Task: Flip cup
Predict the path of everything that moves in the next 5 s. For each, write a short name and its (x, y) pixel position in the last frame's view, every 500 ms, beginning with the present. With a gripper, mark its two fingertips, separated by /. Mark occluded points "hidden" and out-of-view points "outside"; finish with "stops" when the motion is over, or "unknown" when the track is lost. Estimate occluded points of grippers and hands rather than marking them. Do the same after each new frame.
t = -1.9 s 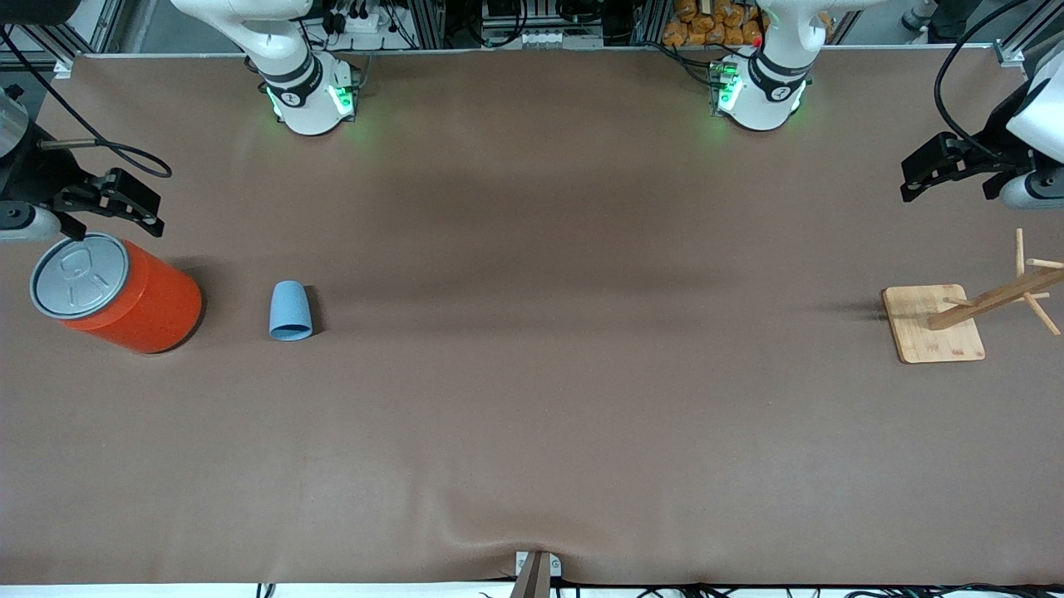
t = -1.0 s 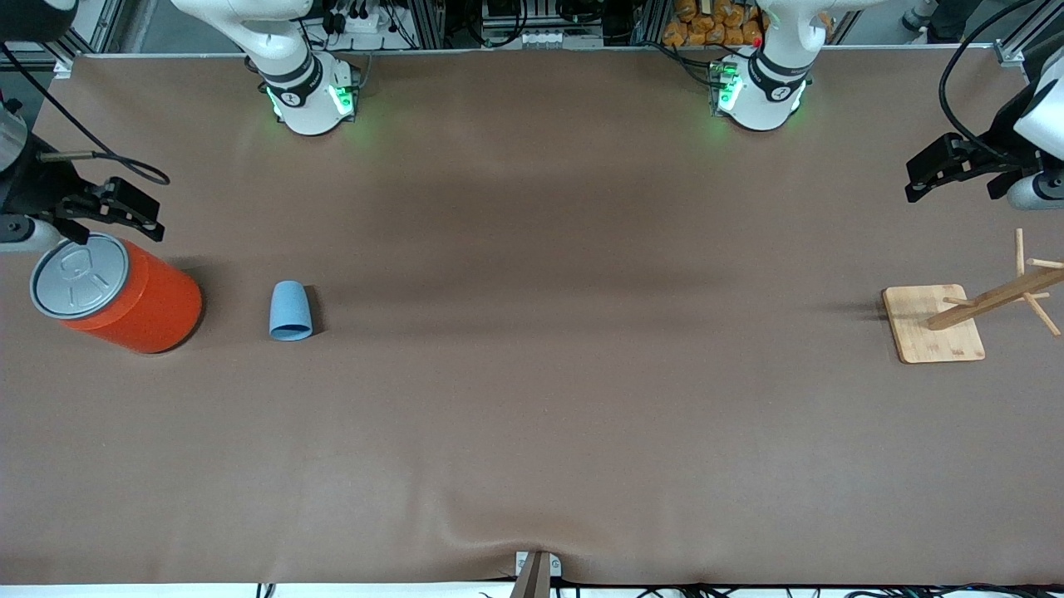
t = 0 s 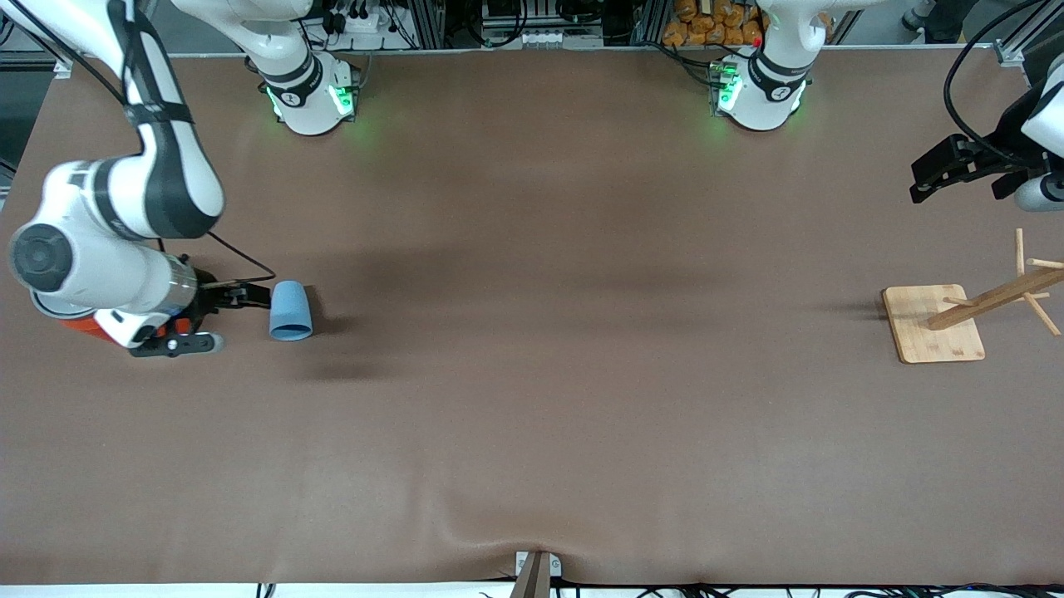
blue cup: (291, 311) (291, 311) (291, 311) (303, 312) (357, 319) (417, 316) (489, 295) (562, 274) (590, 267) stops
robot's left gripper: (916, 197)/(991, 193) (919, 198)/(994, 193) (919, 198)/(994, 193) (926, 202)/(1000, 197) (923, 206)/(997, 200) (920, 208)/(993, 203) (911, 219)/(983, 214) (893, 240)/(963, 237) (855, 259)/(921, 259) (779, 276)/(840, 283) (735, 300)/(787, 306)
robot's right gripper: (217, 307)/(265, 303) (248, 310)/(291, 302) (255, 311)/(298, 302) (275, 315)/(309, 308) (297, 320)/(333, 307) (426, 325)/(459, 295) (567, 300)/(580, 265) (592, 284)/(596, 253) (583, 285)/(585, 255) stops

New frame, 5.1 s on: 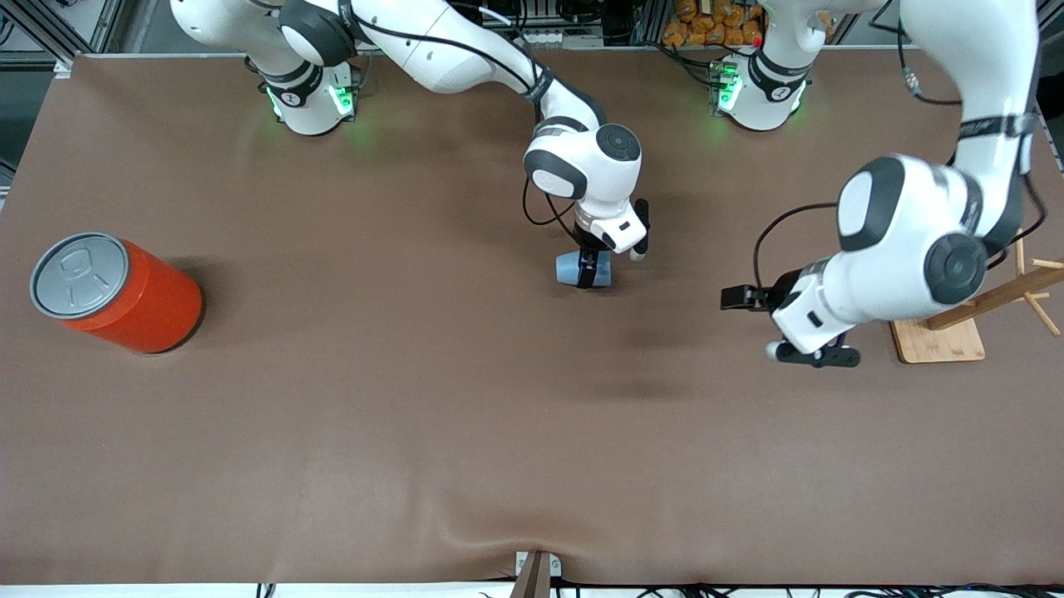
blue cup: (583, 269) (583, 269) (583, 269) (583, 269) (583, 269) (583, 269) (583, 269) (591, 284) (675, 334) (772, 348) (815, 353)
robot's left gripper: (724, 304)/(772, 308) (691, 316)/(728, 313) (642, 310)/(668, 303) (623, 287)/(638, 284) (608, 273)/(622, 272) (602, 266)/(614, 266) (589, 268)/(594, 268) (592, 284)/(593, 283) (677, 340)/(678, 339) (771, 360)/(773, 359) (813, 360)/(816, 359)
robot's right gripper: (581, 286)/(584, 251) (579, 272)/(583, 235) (535, 298)/(554, 257) (324, 400)/(376, 363) (188, 379)/(249, 353) (142, 334)/(204, 336) (110, 233)/(174, 239) (87, 233)/(152, 241) (86, 232)/(151, 239) (75, 233)/(143, 238) (70, 234)/(139, 238)

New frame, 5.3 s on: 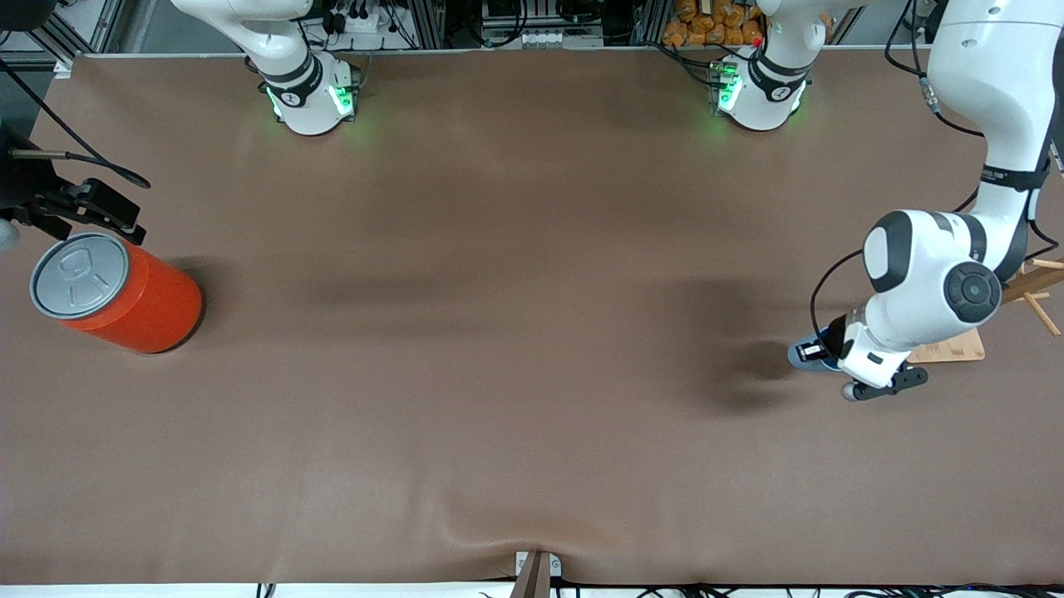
blue cup: (816, 352) (803, 347) (786, 344) stops
robot's left gripper: (804, 357)/(806, 356) (789, 350)/(792, 350) (778, 358)/(806, 352) (835, 335)/(889, 322) (865, 282)/(927, 269) (864, 274)/(928, 262) (884, 271)/(948, 258) (889, 254)/(953, 240) (885, 237)/(953, 229) (896, 221)/(967, 220) (899, 221)/(970, 220)

